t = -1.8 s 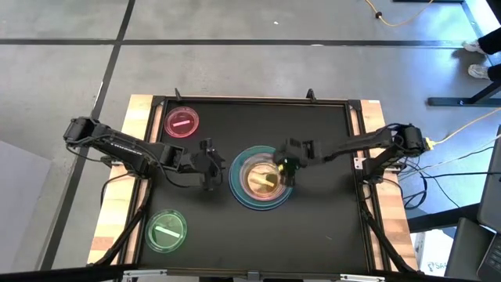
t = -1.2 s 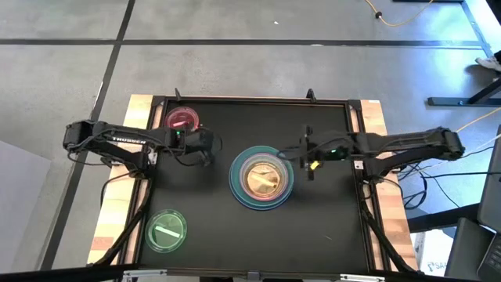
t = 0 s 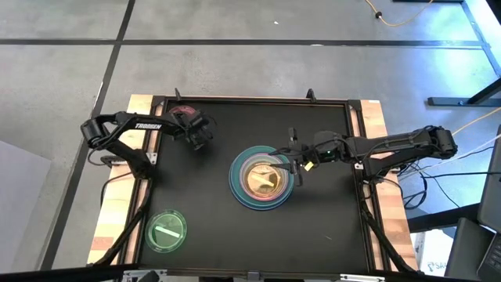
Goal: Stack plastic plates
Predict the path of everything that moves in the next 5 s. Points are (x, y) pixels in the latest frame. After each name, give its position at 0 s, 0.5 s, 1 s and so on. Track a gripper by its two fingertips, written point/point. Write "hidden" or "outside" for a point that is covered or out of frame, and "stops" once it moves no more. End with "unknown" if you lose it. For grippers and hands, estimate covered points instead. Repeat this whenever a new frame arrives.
translucent red plate: (182, 121) (207, 139) (231, 157) (255, 175) (258, 177) (262, 178) stops
translucent green plate: (166, 231) (166, 231) (166, 231) (166, 231) (166, 231) (166, 231) (166, 231) (169, 231) (182, 228) (196, 225) (217, 214)
left gripper: (190, 136)/(193, 132) (208, 153)/(210, 149) (225, 170)/(227, 166) (243, 186)/(244, 183) (228, 192)/(231, 188) (214, 198)/(219, 193) (190, 210)/(196, 206) (170, 221)/(179, 217) (180, 218)/(187, 214) (190, 214)/(195, 211) (205, 204)/(208, 201)

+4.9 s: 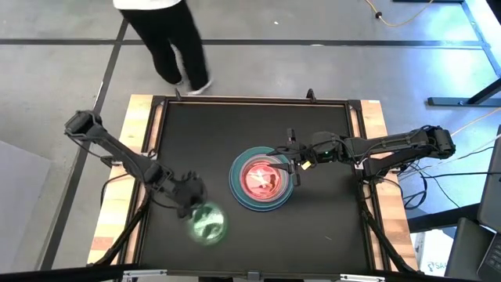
translucent green plate: (207, 223) (242, 186) (258, 175) (263, 177) stops
left gripper: (198, 211)/(201, 209) (227, 176)/(229, 173) (243, 164)/(245, 161) (248, 167)/(248, 162) (243, 169)/(242, 162) (221, 164)/(221, 159) (208, 155)/(208, 152) (205, 155)/(205, 153) (204, 157)/(204, 155) stops
right gripper: (266, 154)/(267, 165) (266, 154)/(267, 165) (266, 154)/(267, 165) (266, 154)/(267, 165) (266, 154)/(267, 165) (268, 155)/(270, 165) (287, 154)/(289, 158) (299, 154)/(300, 157) (310, 155)/(310, 157) stops

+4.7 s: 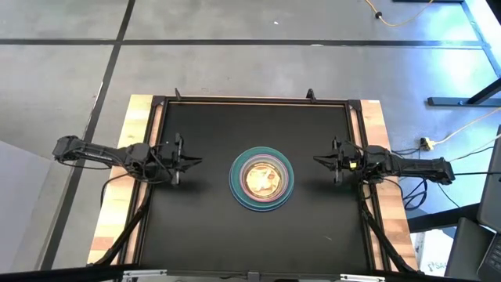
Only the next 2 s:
right gripper: (313, 157)/(313, 159) (313, 157)/(313, 159) (313, 157)/(313, 159) (314, 162)/(314, 164) (315, 182)/(316, 184)

